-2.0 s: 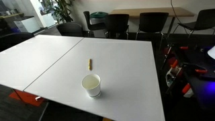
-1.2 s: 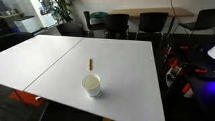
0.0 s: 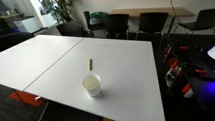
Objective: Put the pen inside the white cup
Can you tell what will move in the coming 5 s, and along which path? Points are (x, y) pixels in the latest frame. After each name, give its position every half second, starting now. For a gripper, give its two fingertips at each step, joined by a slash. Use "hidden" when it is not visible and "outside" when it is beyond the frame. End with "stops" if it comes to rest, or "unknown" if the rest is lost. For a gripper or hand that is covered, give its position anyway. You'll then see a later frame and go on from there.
gripper: outside outside (108, 6)/outside (104, 20)/(87, 19) (102, 38)/(87, 38) (101, 47)/(87, 48) (101, 49)/(87, 50) (100, 51)/(86, 52) (97, 56)/(84, 57) (93, 60)/(82, 60) (91, 62)/(82, 62)

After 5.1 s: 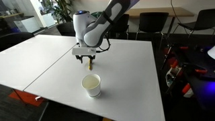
yellow pen: (90, 65) (87, 65) (85, 63) (83, 61) (82, 55) hidden hidden hidden hidden hidden hidden
gripper: (91, 62)/(82, 62) (88, 63)/(84, 63) (87, 63)/(85, 63) (85, 60)/(83, 60) (83, 51)/(82, 51) (87, 43)/(86, 43) (91, 40)/(90, 40) (88, 40)/(86, 41) (83, 50)/(81, 50) (82, 51)/(80, 52) (78, 53)/(76, 54)

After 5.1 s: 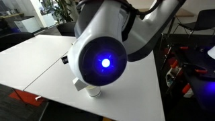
gripper: (77, 55)/(75, 56) (79, 54)/(76, 55) (84, 59)/(82, 60) (88, 62)/(85, 62) (90, 66)/(88, 66) (91, 68)/(88, 69) (91, 69)/(85, 72) (95, 67)/(79, 75) (92, 58)/(74, 66) (93, 47)/(75, 52) (97, 41)/(81, 41)

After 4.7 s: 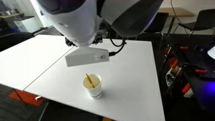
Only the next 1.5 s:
gripper: (95, 44)/(77, 46) (97, 38)/(81, 38) (96, 36)/(82, 36) (103, 44)/(92, 47)

